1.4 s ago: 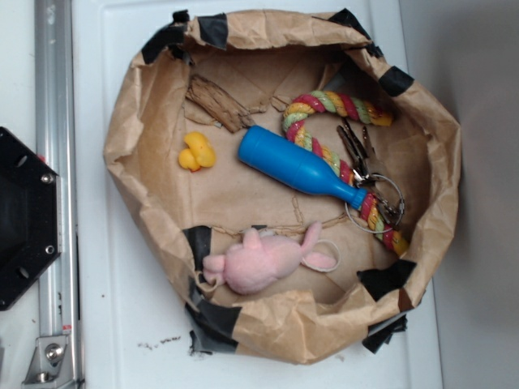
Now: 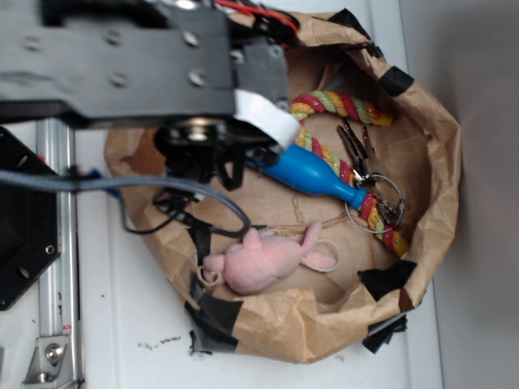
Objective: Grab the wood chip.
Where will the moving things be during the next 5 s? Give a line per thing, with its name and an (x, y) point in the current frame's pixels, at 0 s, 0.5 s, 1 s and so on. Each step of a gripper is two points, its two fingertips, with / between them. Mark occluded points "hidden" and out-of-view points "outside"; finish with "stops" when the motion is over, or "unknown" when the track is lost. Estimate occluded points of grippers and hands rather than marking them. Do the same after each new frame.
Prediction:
yellow rubber duck: hidden hidden hidden hidden hidden (196, 151) (193, 149) (200, 169) (201, 173) stops
black robot gripper: (203, 154)/(212, 85) (205, 151)/(214, 85) (197, 145)/(214, 81) (204, 147)/(221, 83) (216, 150)/(225, 85) (201, 137)/(214, 73) (192, 132)/(207, 71) (198, 144)/(222, 82) (200, 144)/(225, 84) (202, 128)/(220, 90) (203, 118)/(215, 93)

